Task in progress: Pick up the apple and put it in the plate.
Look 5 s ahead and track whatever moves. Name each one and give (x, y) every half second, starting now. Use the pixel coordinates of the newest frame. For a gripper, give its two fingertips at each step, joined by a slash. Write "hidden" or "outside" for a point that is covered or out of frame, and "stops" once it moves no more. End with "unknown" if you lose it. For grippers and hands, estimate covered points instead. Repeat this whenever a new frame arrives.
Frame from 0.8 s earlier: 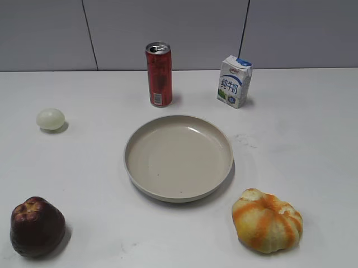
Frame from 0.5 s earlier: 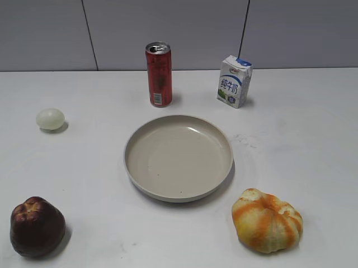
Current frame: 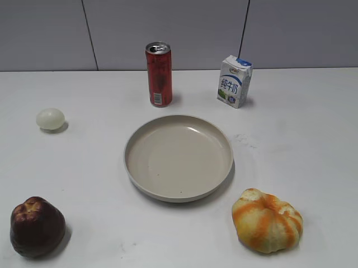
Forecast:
dark red apple: (37, 227) (37, 227) (37, 227) (37, 227) (37, 227) (68, 193) (118, 136) (166, 139) (179, 152) stops
robot's left gripper: outside outside outside/(2, 177) (21, 194)/(43, 222) (35, 203)/(55, 229) (38, 189)/(56, 213) (95, 86)/(116, 105) (190, 122)/(207, 145) (190, 130)/(206, 158) (172, 70)/(198, 88) (72, 6)/(102, 13)

